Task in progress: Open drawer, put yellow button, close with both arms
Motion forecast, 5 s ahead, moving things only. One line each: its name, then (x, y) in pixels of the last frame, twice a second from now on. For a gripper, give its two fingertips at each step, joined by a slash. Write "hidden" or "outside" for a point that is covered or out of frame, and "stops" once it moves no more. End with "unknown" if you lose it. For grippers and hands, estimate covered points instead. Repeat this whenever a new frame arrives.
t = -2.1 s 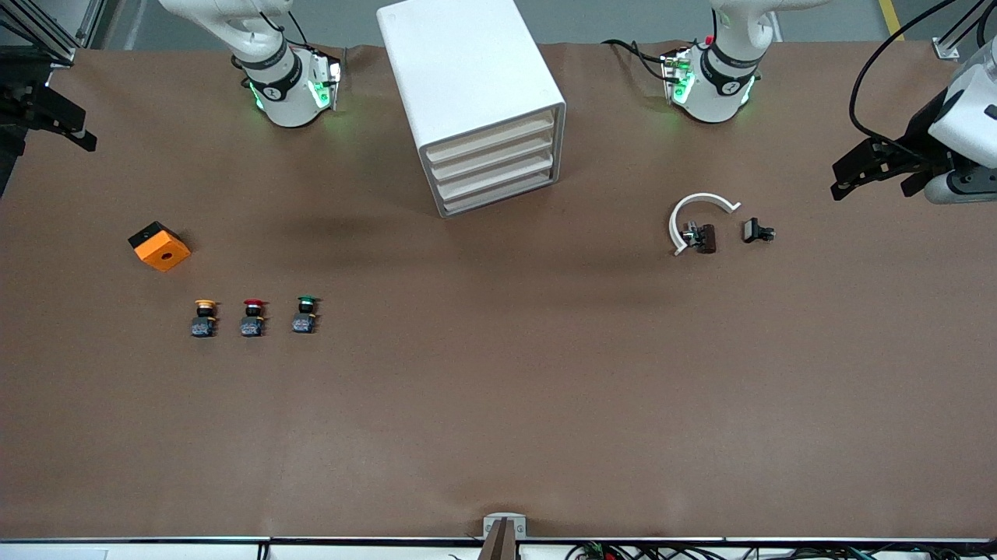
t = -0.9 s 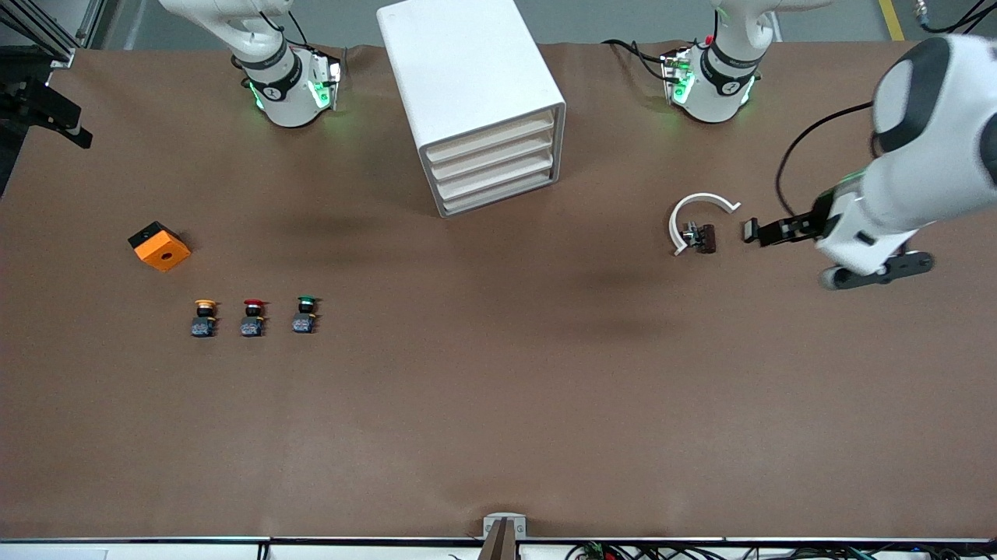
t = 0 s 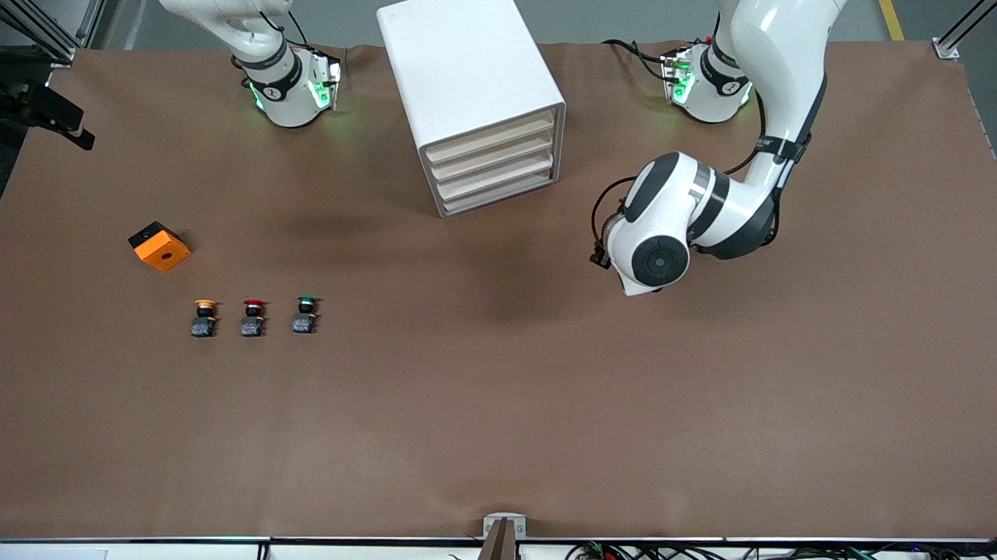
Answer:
white drawer: (480, 90) (480, 90) (480, 90) (480, 90) (480, 90) (480, 90) (480, 91) (482, 98) (492, 131) (498, 150) (500, 160)
robot's left gripper: (600, 243)/(622, 204) (568, 226)/(573, 184) (535, 206)/(531, 168) (518, 189)/(514, 160) (510, 171)/(508, 148) (503, 154)/(500, 132) (499, 135)/(498, 130) (501, 138)/(500, 135) (513, 161)/(512, 158) (519, 179)/(518, 176) (520, 200)/(516, 190)
robot's right gripper: (24, 143)/(90, 144) (23, 144)/(89, 146) (22, 145)/(88, 147) (21, 146)/(87, 147) (21, 146)/(87, 147) (21, 146)/(87, 148) (23, 147)/(89, 148) (22, 147)/(89, 148) (40, 169)/(103, 171) (77, 223)/(134, 227) (96, 267)/(146, 270)

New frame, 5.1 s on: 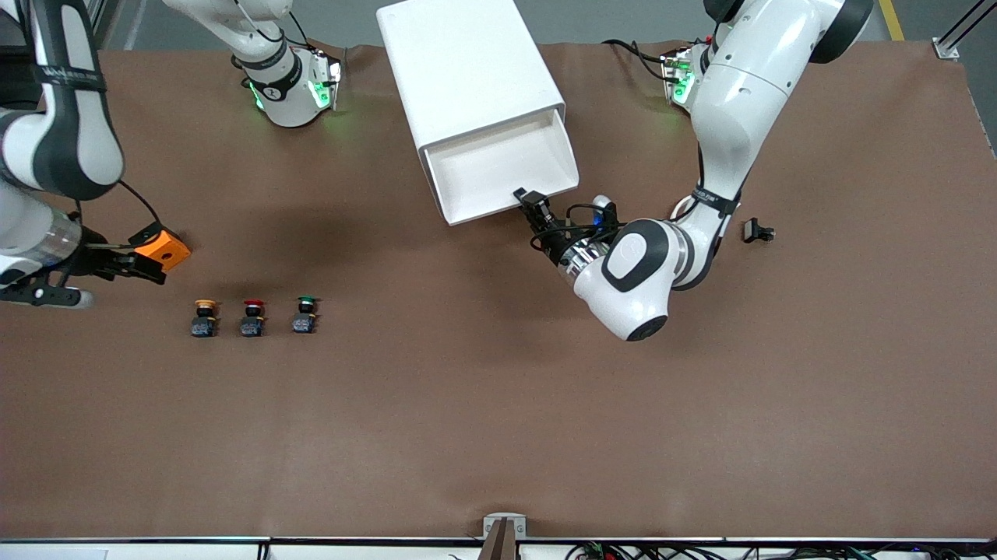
yellow push button: (204, 319) (204, 319) (204, 319) (207, 319) (199, 315) (235, 260) (332, 200) (440, 157) (484, 154) (508, 162) (533, 170)
robot's left gripper: (519, 201)/(516, 191) (533, 228)/(524, 202) (597, 283)/(586, 242) (672, 317)/(677, 264) (750, 325)/(780, 280) (814, 288)/(866, 262) (853, 244)/(912, 228) (855, 214)/(916, 200) (850, 204)/(912, 191) (832, 205)/(892, 193) (812, 195)/(873, 185)
robot's right gripper: (111, 275)/(158, 279) (147, 305)/(190, 308) (176, 319)/(215, 322) (195, 324)/(216, 324) (191, 323)/(209, 323) (216, 269)/(235, 275) (323, 199)/(340, 213) (426, 147)/(436, 166) (496, 157)/(501, 176) (513, 157)/(515, 176) (527, 162)/(528, 181)

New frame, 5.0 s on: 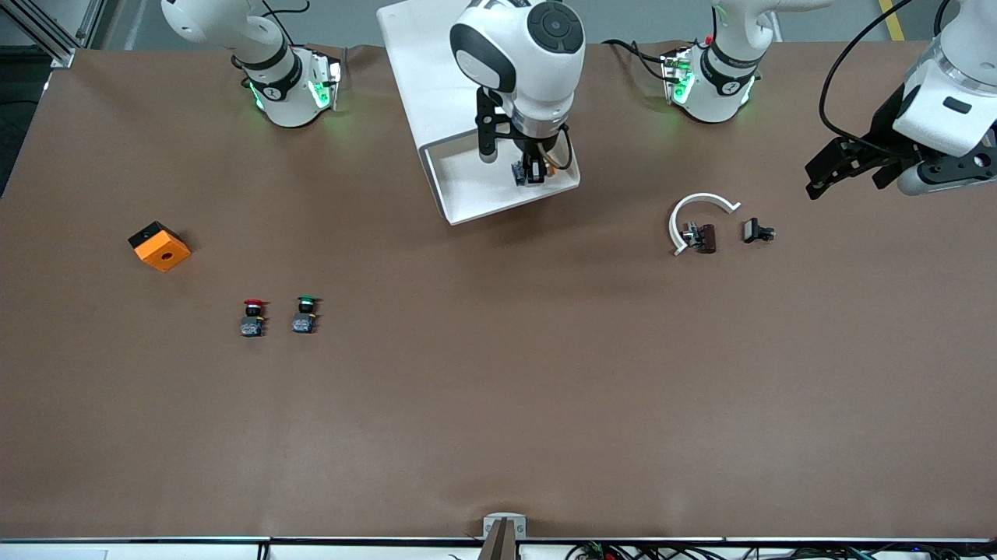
white drawer: (500, 162) (500, 162) (500, 162) (500, 162) (500, 162) (500, 162) (497, 151) (491, 131) (485, 109) (481, 94) (480, 90)
robot's left gripper: (812, 195)/(873, 185) (806, 195)/(869, 191) (818, 196)/(882, 195) (761, 225)/(820, 222) (635, 248)/(685, 242) (558, 231)/(602, 217) (528, 210)/(571, 200) (497, 174)/(540, 166) (491, 154)/(532, 144) (491, 157)/(532, 144) (540, 216)/(582, 196)
robot's right gripper: (527, 162)/(528, 181) (529, 158)/(531, 184) (512, 155)/(539, 193) (429, 189)/(478, 209) (280, 232)/(338, 231) (159, 256)/(218, 250) (100, 238)/(161, 231) (80, 233)/(142, 229) (50, 226)/(114, 223) (10, 185)/(79, 185) outside/(63, 173)

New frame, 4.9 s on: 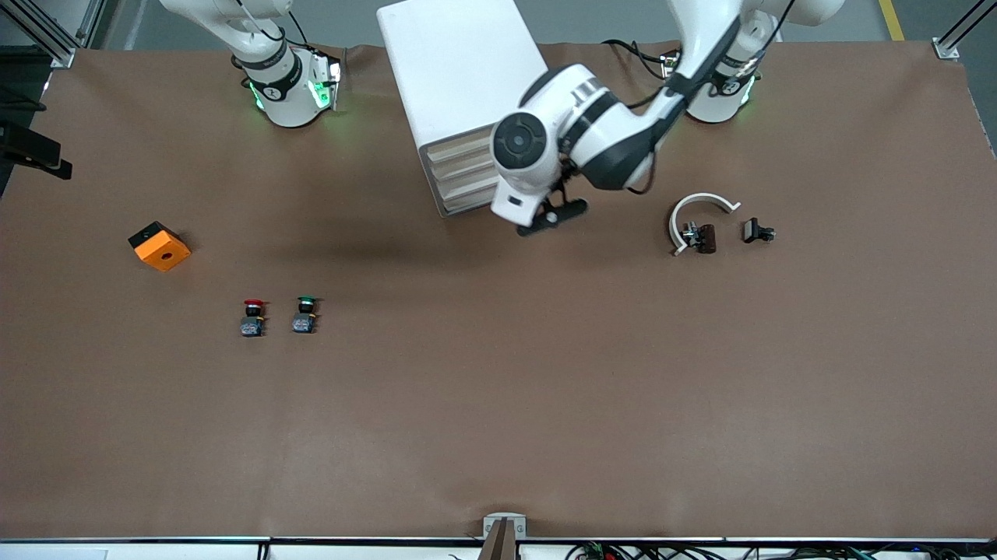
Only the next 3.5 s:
robot's left gripper: (519, 195)/(560, 178) (598, 255)/(641, 230) (677, 279)/(726, 253) (780, 270)/(842, 250) (857, 224)/(922, 210) (859, 185)/(924, 172) (859, 176)/(926, 166) (844, 176)/(910, 167)
robot's right gripper: outside/(68, 173) outside/(66, 169) outside/(71, 167) (5, 156)/(77, 153) (10, 163)/(80, 161) (5, 164)/(75, 163) (7, 161)/(75, 162) (14, 160)/(80, 160)

